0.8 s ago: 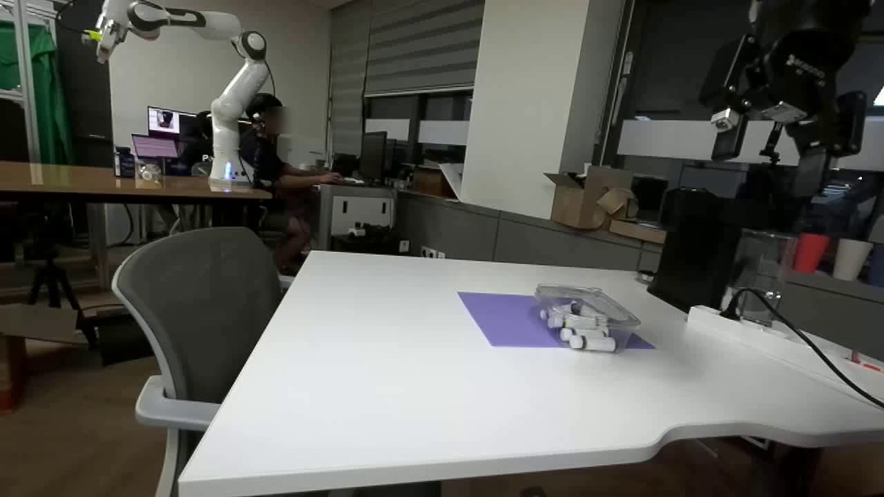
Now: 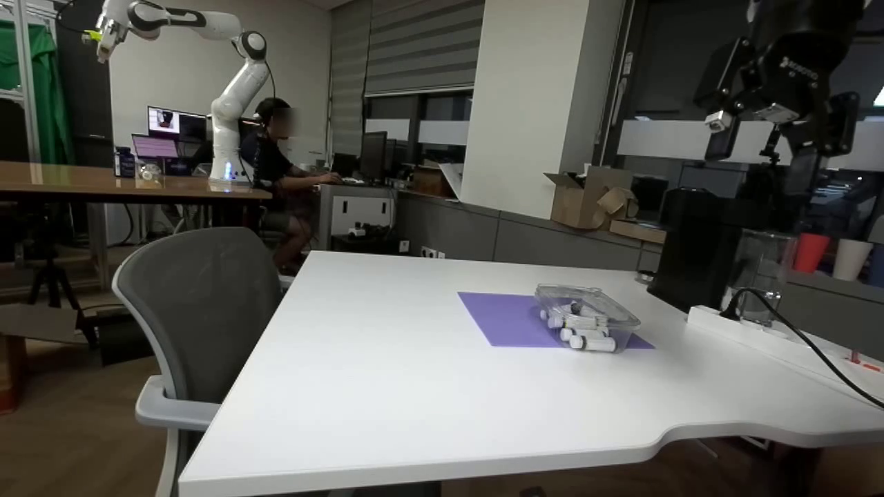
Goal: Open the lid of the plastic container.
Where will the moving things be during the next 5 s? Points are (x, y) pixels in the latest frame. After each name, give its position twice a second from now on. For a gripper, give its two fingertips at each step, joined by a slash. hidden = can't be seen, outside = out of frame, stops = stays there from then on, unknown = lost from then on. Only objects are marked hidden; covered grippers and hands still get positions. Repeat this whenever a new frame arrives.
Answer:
gripper: (793, 190)/(722, 160) (724, 191)/(668, 175) (702, 211)/(651, 201) (701, 211)/(650, 201) (678, 226)/(631, 215) (623, 281)/(582, 272) (610, 298)/(571, 288) (610, 288)/(570, 277) (615, 285)/(575, 273) (609, 288)/(570, 275) (600, 292)/(563, 277)

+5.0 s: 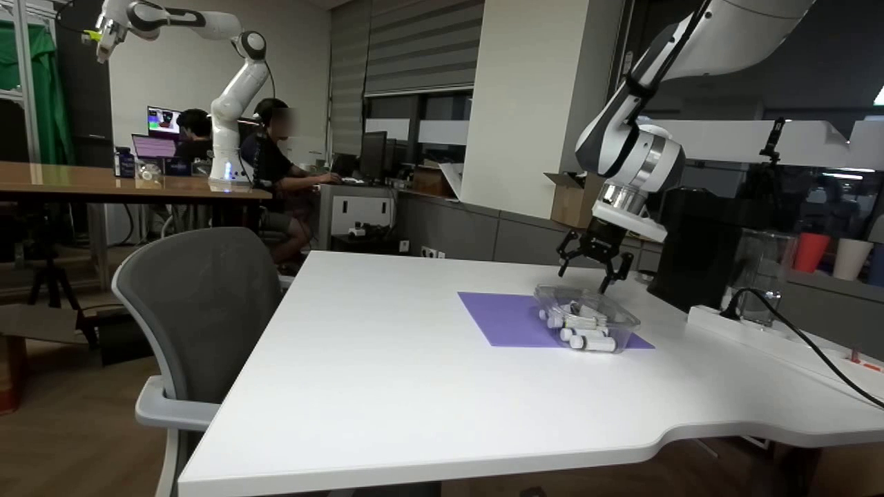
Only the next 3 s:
clear plastic container lid: (587, 302) (586, 301) (585, 293) (578, 277) (558, 275) (529, 298) (499, 320)
gripper: (600, 292)/(563, 277) (599, 290)/(562, 273) (594, 281)/(559, 261) (586, 266)/(554, 239) (553, 227)/(529, 194) (505, 216)/(480, 179) (549, 202)/(515, 175)

